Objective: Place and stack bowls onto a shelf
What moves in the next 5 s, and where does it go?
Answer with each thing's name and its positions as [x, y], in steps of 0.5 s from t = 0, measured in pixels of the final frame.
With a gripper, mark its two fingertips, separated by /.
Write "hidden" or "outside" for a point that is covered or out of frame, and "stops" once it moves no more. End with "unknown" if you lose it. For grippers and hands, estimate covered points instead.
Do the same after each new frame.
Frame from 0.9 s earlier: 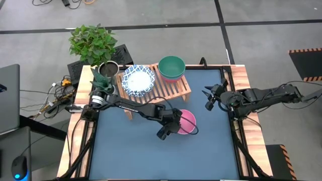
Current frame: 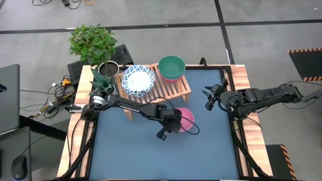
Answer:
pink bowl: [182, 120] [187, 121] [180, 83] [176, 66] [173, 64] stops
robot's left gripper: [175, 130]/[175, 130] [178, 132]/[178, 132] [175, 102]/[175, 102] [170, 68]/[170, 68] [166, 70]/[166, 70] [166, 73]/[166, 73] [167, 71]/[167, 73] [168, 70]/[167, 75] [170, 100]/[168, 105] [159, 106]/[157, 112] [135, 108]/[135, 112]
robot's right gripper: [202, 91]/[205, 87] [202, 91]/[205, 87] [202, 91]/[205, 88] [203, 91]/[205, 88] [203, 92]/[206, 88] [203, 92]/[206, 88] [203, 92]/[206, 88] [201, 91]/[204, 87] [199, 88]/[202, 84] [216, 87]/[217, 83] [217, 86]/[219, 82]

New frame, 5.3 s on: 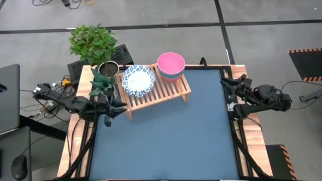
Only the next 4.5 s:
robot's left gripper: [127, 105]/[127, 109] [119, 101]/[119, 105] [125, 109]/[125, 113] [125, 111]/[125, 115] stops
robot's right gripper: [220, 82]/[222, 79] [220, 81]/[223, 78] [211, 88]/[214, 85] [207, 93]/[209, 90] stops

